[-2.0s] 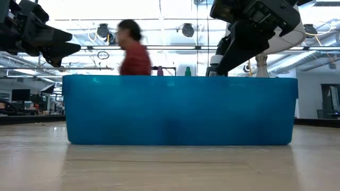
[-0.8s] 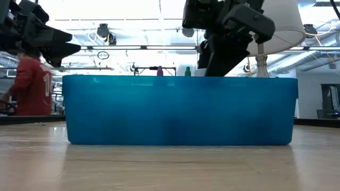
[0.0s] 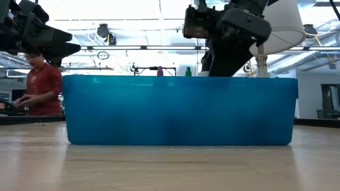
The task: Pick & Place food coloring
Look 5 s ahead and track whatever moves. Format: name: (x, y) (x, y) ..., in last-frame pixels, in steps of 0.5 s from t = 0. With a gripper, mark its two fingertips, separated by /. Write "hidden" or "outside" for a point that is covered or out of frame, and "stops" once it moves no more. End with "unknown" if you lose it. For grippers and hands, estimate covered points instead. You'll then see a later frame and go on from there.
robot's left gripper: (83, 47)/(75, 37) (83, 47)/(75, 37) (83, 47)/(75, 37) (83, 47)/(75, 37) (83, 47)/(75, 37) (83, 47)/(75, 37) (83, 47)/(75, 37) (83, 38)/(75, 24) (91, 38)/(93, 28) (128, 59)/(136, 54) (145, 91)/(153, 87)
robot's right gripper: (207, 94)/(203, 95) (203, 57)/(200, 64) (209, 9)/(206, 20) (257, 15)/(249, 23) (266, 48)/(259, 55) (271, 31)/(260, 40) (265, 48)/(258, 55) stops

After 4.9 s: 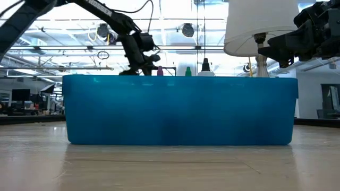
blue-capped food coloring bottle: hidden hidden hidden hidden hidden hidden (134, 49) (121, 54) hidden hidden (126, 89)
robot's left gripper: (143, 89)/(151, 85) (142, 92)/(150, 91) (139, 97)/(148, 97) (139, 107)/(147, 108) (138, 108)/(146, 109) (138, 101)/(142, 101) (132, 41)/(135, 38) (117, 39)/(118, 36) (120, 92)/(120, 93) (123, 98)/(125, 101) (122, 65)/(123, 58)

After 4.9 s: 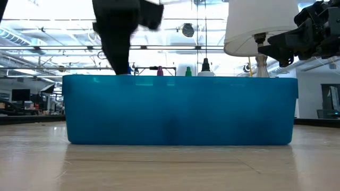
robot's left gripper: (122, 82)/(123, 80) (106, 7)/outside outside outside outside (84, 8)/outside (91, 38)/(79, 24) (92, 59)/(85, 48) (93, 58)/(86, 49) (93, 56)/(86, 47) (93, 56)/(86, 46)

